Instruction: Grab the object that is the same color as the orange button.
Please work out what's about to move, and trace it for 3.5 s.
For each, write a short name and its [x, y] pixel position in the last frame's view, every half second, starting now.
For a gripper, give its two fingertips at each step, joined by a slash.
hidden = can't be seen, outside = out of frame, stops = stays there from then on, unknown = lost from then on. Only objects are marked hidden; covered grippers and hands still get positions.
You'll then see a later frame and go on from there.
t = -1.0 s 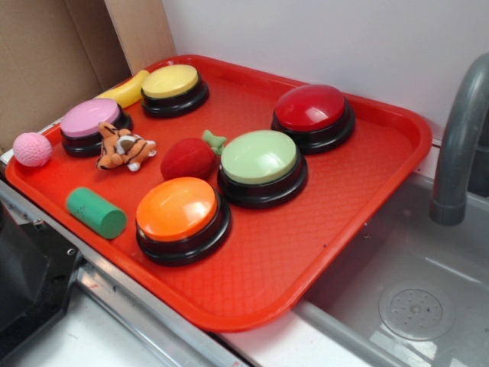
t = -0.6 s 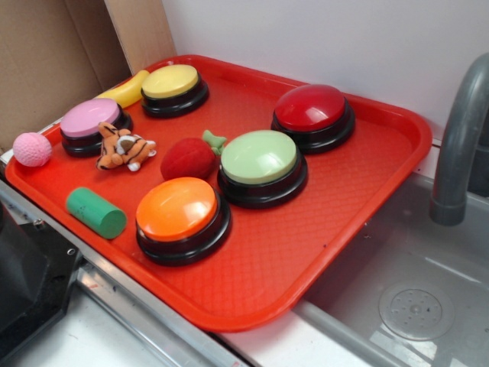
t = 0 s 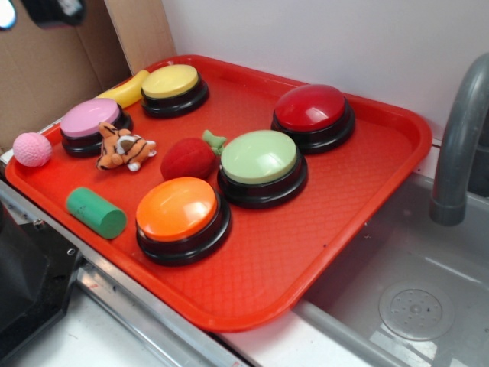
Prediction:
orange plush tiger: [125, 148] [125, 148] [125, 148] [123, 152] [122, 155] [119, 149] [114, 135] [108, 73]
robot's right gripper: [14, 29]/[71, 24] [61, 82]/[125, 69] [87, 127]/[144, 110] [95, 151]/[147, 133] [96, 165]/[145, 143] [104, 167]/[138, 152] [101, 141]/[134, 131] [117, 67]/[150, 70]

